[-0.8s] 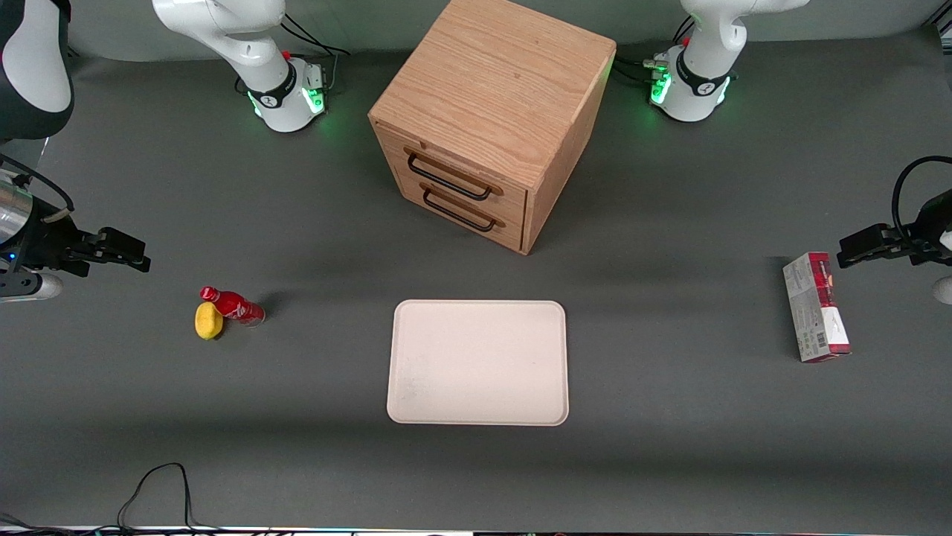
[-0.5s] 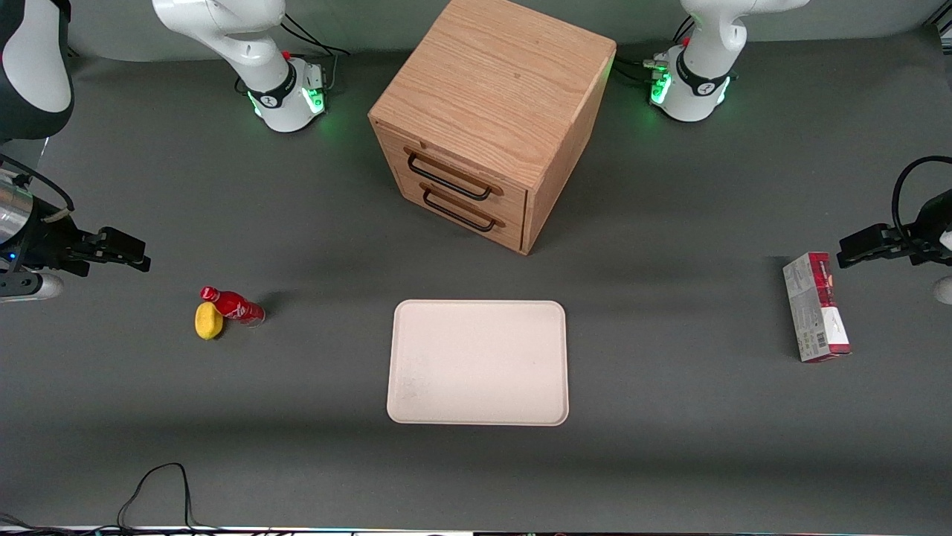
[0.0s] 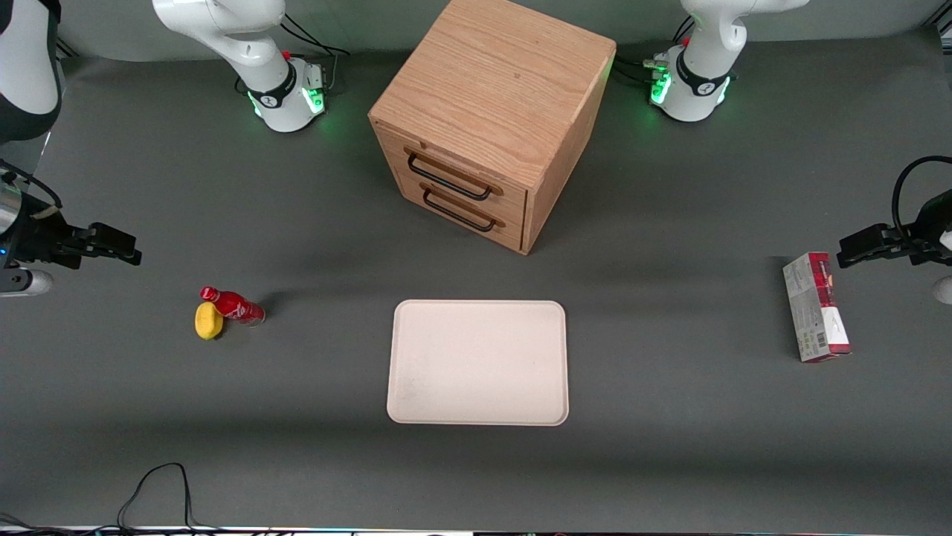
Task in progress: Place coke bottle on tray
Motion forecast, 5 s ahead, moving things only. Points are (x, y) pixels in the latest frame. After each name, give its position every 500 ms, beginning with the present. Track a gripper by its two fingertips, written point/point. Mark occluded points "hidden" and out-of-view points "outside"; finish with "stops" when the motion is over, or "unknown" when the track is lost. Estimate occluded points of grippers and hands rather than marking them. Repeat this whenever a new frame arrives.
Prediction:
red coke bottle: (235, 307) (235, 307) (235, 307) (235, 307) (235, 307) (235, 307) (235, 307) (206, 297) (234, 301) (273, 308) (332, 315)
gripper: (82, 263)/(137, 260) (91, 235)/(144, 231) (130, 258)/(179, 255) (168, 283)/(212, 279) (187, 297)/(229, 294) (201, 300)/(230, 297) (213, 300)/(227, 299) (183, 293)/(199, 291) (100, 250)/(120, 248) (167, 279)/(189, 273) (327, 298)/(346, 289)

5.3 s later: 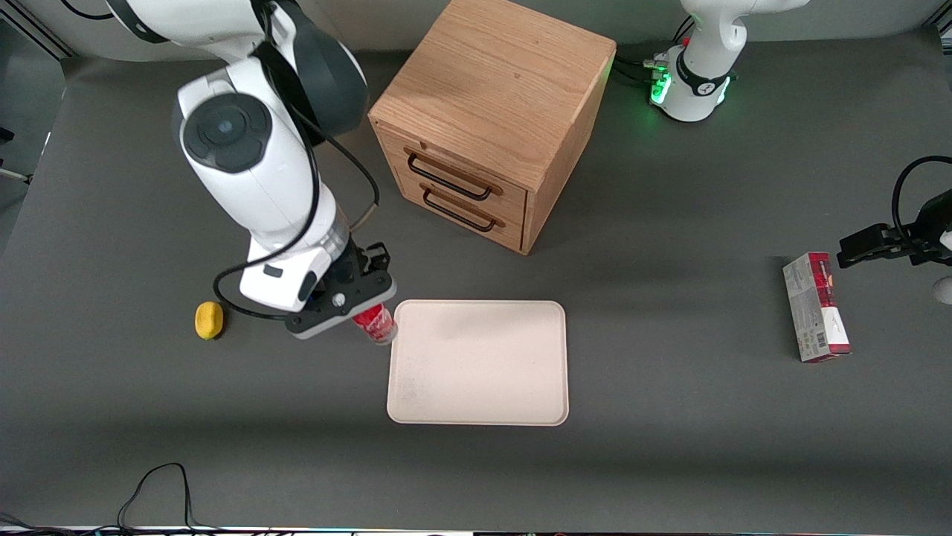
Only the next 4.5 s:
red coke bottle: (373, 319) (409, 377) stops
gripper: (350, 305)/(369, 296) (389, 367)/(405, 360) (397, 376)/(412, 368) (394, 377)/(416, 366) (374, 379)/(420, 356) (309, 314)/(365, 293) (168, 262)/(229, 254) (99, 254)/(158, 250) (85, 252)/(143, 250) (79, 250)/(137, 249)

